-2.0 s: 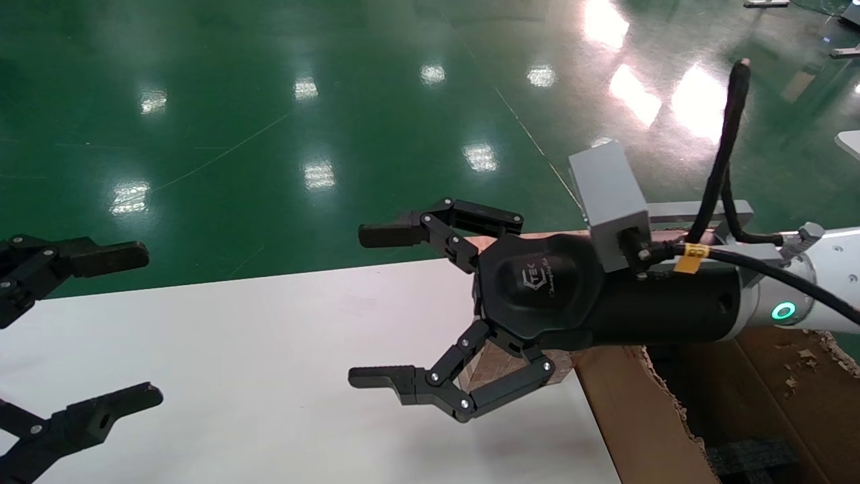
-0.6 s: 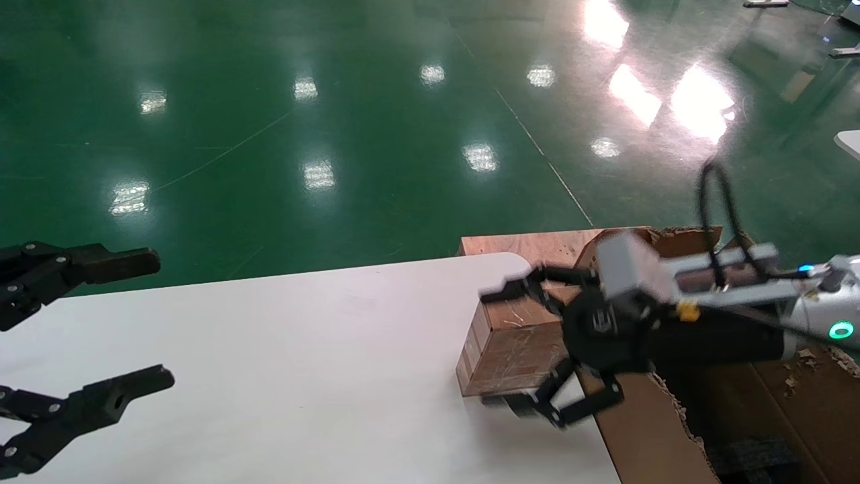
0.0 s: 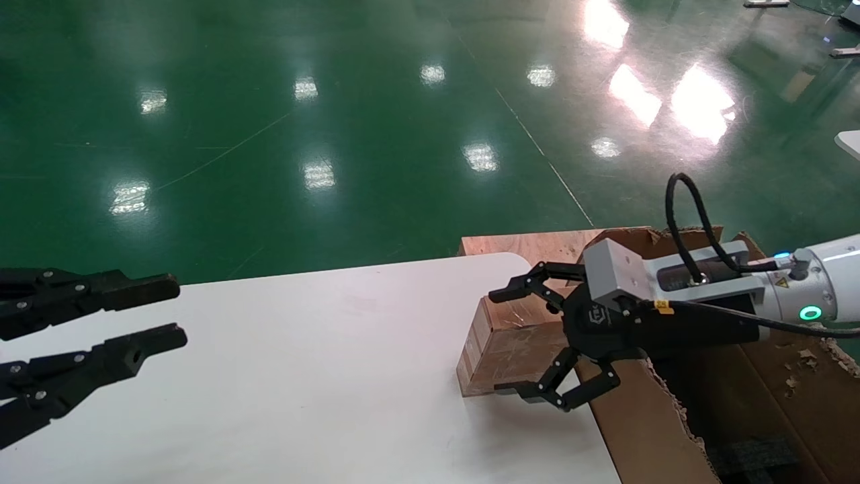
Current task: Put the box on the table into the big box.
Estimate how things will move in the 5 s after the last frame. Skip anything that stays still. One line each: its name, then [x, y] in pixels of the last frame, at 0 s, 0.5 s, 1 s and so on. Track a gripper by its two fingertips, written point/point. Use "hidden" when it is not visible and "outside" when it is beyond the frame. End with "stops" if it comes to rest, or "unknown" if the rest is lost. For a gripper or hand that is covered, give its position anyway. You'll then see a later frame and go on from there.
small brown cardboard box with a hole: [527, 342] [527, 342] [527, 342] [527, 342] [527, 342] [528, 340] [529, 336] [530, 333] [550, 295] [608, 231] [771, 165]
robot's left gripper: [91, 342]/[86, 290] [95, 321]/[93, 307] [95, 317]/[94, 311] [95, 317]/[94, 311] [95, 317]/[94, 311] [95, 319]/[94, 309] [92, 336]/[89, 294] [80, 366]/[73, 274] [66, 385]/[58, 264] [64, 388]/[57, 263] [72, 377]/[65, 268]
robot's right gripper: [497, 384]/[492, 312] [527, 362]/[526, 298] [540, 347]/[539, 287] [542, 344]/[542, 286] [548, 341]/[548, 285] [550, 340]/[550, 284] [548, 338]/[548, 287] [543, 330]/[544, 296] [547, 307]/[549, 285] [650, 196]/[658, 171] [815, 165]/[834, 145]

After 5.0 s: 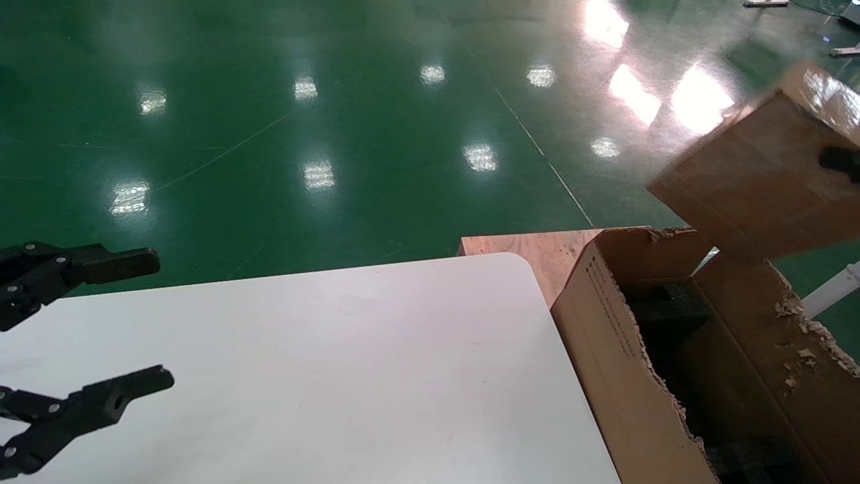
small brown cardboard box with a hole: [771, 165] [812, 265] [807, 303] [788, 314] [784, 328] [790, 344] [779, 357] [768, 365] [761, 369] stops
robot's left gripper: [72, 377]/[65, 268] [88, 349]/[83, 285] [94, 323]/[92, 305] stops
robot's right gripper: [815, 165]/[834, 145] outside [820, 293]/[838, 289] [798, 281]/[815, 278] [817, 307]/[835, 304] [826, 323]/[844, 320] [807, 337]/[825, 335] [790, 349]/[807, 347] [780, 361]/[797, 359] [773, 360]/[789, 358] [771, 348]/[786, 345]

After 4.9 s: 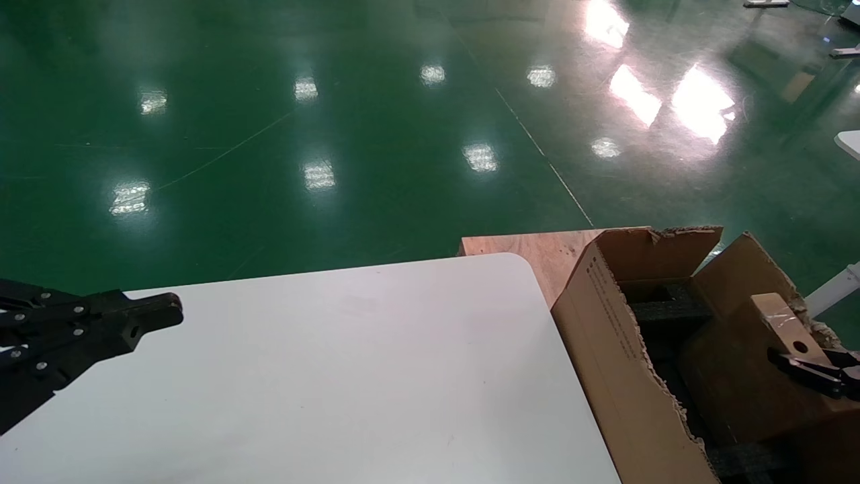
small brown cardboard box with a hole: [755, 368] [761, 361] [760, 362] [758, 369] [756, 374] [740, 385] [725, 395] [712, 403] stops
robot's left gripper: [94, 317]/[94, 311] [94, 317]/[94, 311] [94, 317]/[94, 311] [94, 317]/[94, 311] [94, 317]/[94, 310] [94, 329]/[91, 299] [84, 357]/[78, 279] [68, 382]/[61, 265] [63, 388]/[56, 263] stops
robot's right gripper: [771, 351]/[786, 348] [777, 341]/[793, 337] [775, 345]/[791, 341] [773, 359]/[789, 356] [775, 367]/[791, 364] [775, 370]/[794, 367] [767, 370]/[800, 364] [711, 320]/[749, 300] [641, 252]/[675, 216] [579, 221]/[608, 174] [555, 205]/[583, 152]

